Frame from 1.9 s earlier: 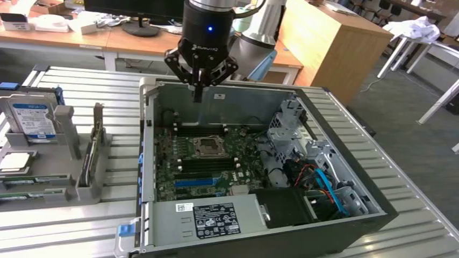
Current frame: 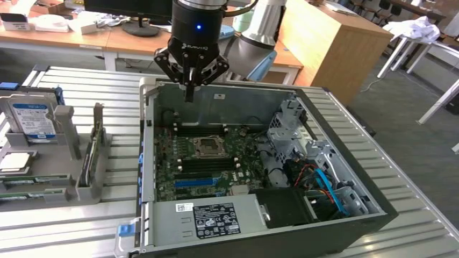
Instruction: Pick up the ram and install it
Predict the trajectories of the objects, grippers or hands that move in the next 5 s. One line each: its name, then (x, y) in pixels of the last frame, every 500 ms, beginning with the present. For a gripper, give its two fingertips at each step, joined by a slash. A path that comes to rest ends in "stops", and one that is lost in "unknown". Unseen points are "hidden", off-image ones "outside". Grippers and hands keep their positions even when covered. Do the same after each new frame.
gripper: (189, 99)/(188, 99) (187, 99)/(186, 99) (185, 99)/(185, 99) (182, 99)/(182, 99) (178, 99)/(178, 99) (174, 98)/(173, 98) (169, 98)/(169, 98) (164, 98)/(164, 98) (159, 98)/(159, 98) (154, 97)/(153, 97) (148, 97)/(147, 97)

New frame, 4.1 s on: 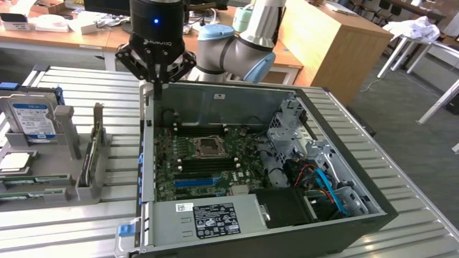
gripper: (158, 98)/(158, 98) (152, 97)/(152, 97) (146, 97)/(146, 97) (140, 96)/(140, 96) (134, 96)/(134, 96) (128, 95)/(128, 95) (121, 95)/(121, 95) (115, 95)/(115, 95) (108, 94)/(108, 94) (102, 94)/(101, 94) (94, 94)/(94, 94)

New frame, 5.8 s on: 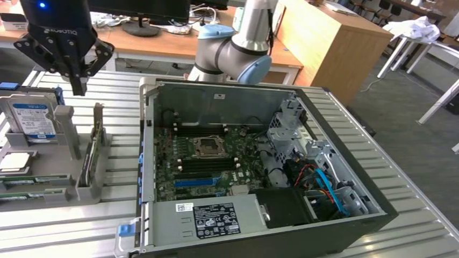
gripper: (81, 93)/(81, 93) (73, 92)/(72, 92) (65, 92)/(64, 92) (57, 92)/(56, 92) (48, 91)/(48, 91) (40, 91)/(40, 91) (32, 91)/(32, 91) (25, 90)/(25, 90) (19, 90)/(18, 90) stops

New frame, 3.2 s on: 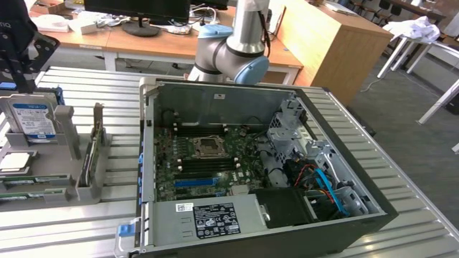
gripper: (29, 90)/(29, 90) (22, 90)/(22, 90) (17, 90)/(16, 90) (16, 90)/(15, 90) (15, 90)/(15, 90) (15, 91)/(14, 91) (14, 92)/(14, 92) stops

